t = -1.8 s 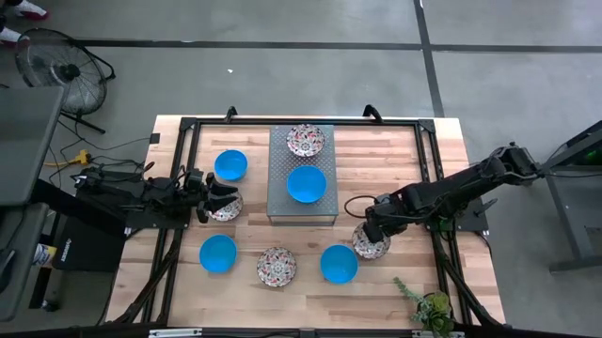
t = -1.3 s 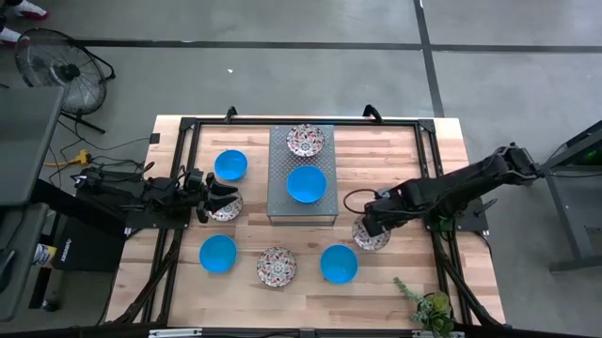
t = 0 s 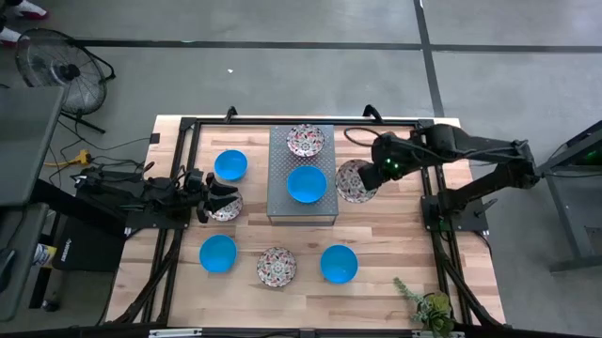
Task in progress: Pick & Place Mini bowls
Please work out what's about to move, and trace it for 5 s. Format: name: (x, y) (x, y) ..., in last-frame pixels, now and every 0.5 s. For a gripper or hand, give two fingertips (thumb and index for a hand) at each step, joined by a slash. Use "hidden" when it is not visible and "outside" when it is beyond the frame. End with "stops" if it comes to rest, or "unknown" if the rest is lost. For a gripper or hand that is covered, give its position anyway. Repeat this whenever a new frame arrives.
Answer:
floral patterned bowl: (357, 181) (338, 164) (319, 147) (312, 140) (306, 133) (306, 133) (306, 133) (306, 133) (305, 138) stops
robot's right gripper: (374, 175)/(374, 175) (357, 160)/(357, 160) (335, 145)/(335, 145) (326, 130)/(326, 130) (322, 131)/(322, 131) (320, 135)/(320, 135) (322, 132)/(322, 132) (321, 133)/(321, 133) (322, 137)/(322, 137) stops

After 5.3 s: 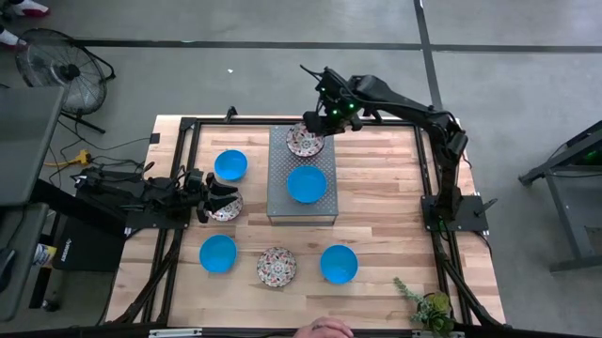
human hand: (300, 332)/(339, 331) (303, 334)/(341, 333) (309, 336)/(345, 335) (325, 336)/(350, 336) outside outside outside outside outside outside outside
robot's right gripper: (316, 136)/(322, 136) (315, 136)/(323, 136) (317, 136)/(325, 135) (324, 132)/(328, 130) (321, 127)/(321, 127) (322, 135)/(322, 135) (322, 133)/(322, 133) (337, 162)/(337, 162) (360, 198)/(360, 198) (371, 232)/(371, 232) (368, 255)/(368, 255)

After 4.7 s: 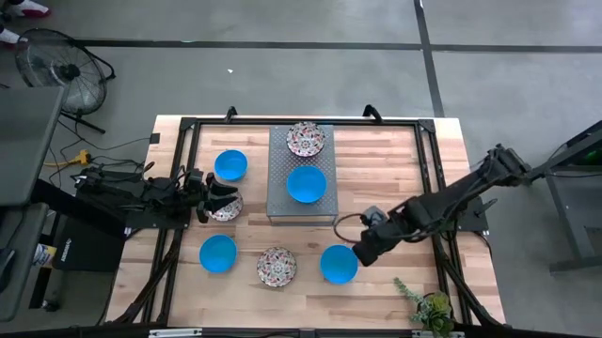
blue bowl: (339, 264) (339, 264) (339, 264) (339, 264) (339, 264) (339, 268) (339, 270) (338, 259) (325, 232) (314, 211) (305, 192)
robot's right gripper: (370, 247)/(370, 247) (365, 257)/(366, 257) (353, 265)/(358, 264) (351, 266)/(358, 264) (350, 266)/(357, 264) (354, 265)/(354, 265) (355, 264)/(355, 264) (357, 253)/(357, 253) (342, 224)/(342, 224) (333, 199)/(333, 199) (320, 186)/(320, 186)

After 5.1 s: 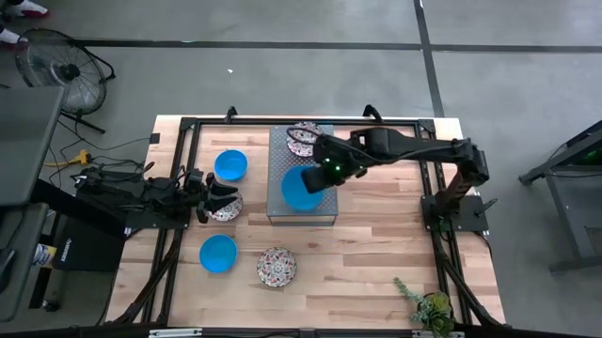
robot's right gripper: (319, 183)/(319, 183) (323, 178)/(323, 178) (324, 178)/(324, 178) (324, 179)/(324, 179) (323, 179)/(326, 178) (322, 177)/(327, 176) (329, 177)/(332, 176) (333, 172)/(333, 172) (323, 178)/(323, 178) (319, 174)/(319, 174) (320, 173)/(320, 173)

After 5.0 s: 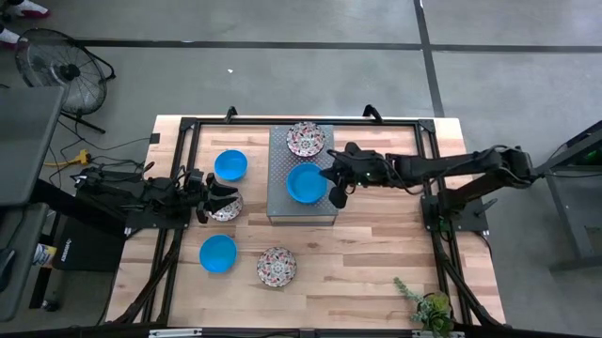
robot's right gripper: (320, 173)/(320, 173) (320, 174)/(320, 174) (329, 174)/(329, 174) (354, 186)/(354, 186) (369, 192)/(369, 192) (372, 199)/(372, 199) (374, 205)/(374, 205) stops

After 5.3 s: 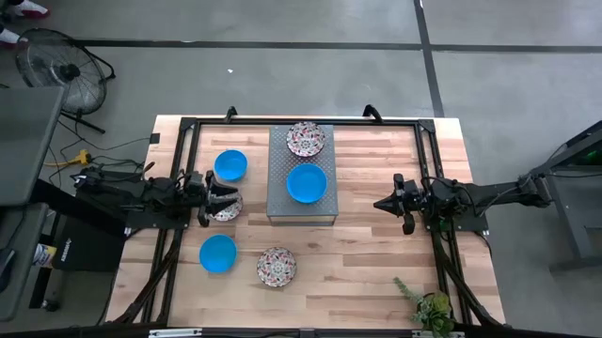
floral patterned bowl: (277, 267) (277, 267) (277, 267) (277, 267) (277, 267) (277, 267) (277, 267) (276, 268) (272, 277) (272, 254) (272, 232)
robot's left gripper: (237, 191)/(235, 200) (236, 206)/(233, 217) (246, 219)/(244, 230) (247, 242)/(250, 252) (256, 247)/(263, 255) (260, 247)/(267, 256) (259, 249)/(266, 258) (261, 258)/(265, 264) (263, 263)/(263, 264) (269, 262)/(269, 262) (271, 238)/(271, 238)

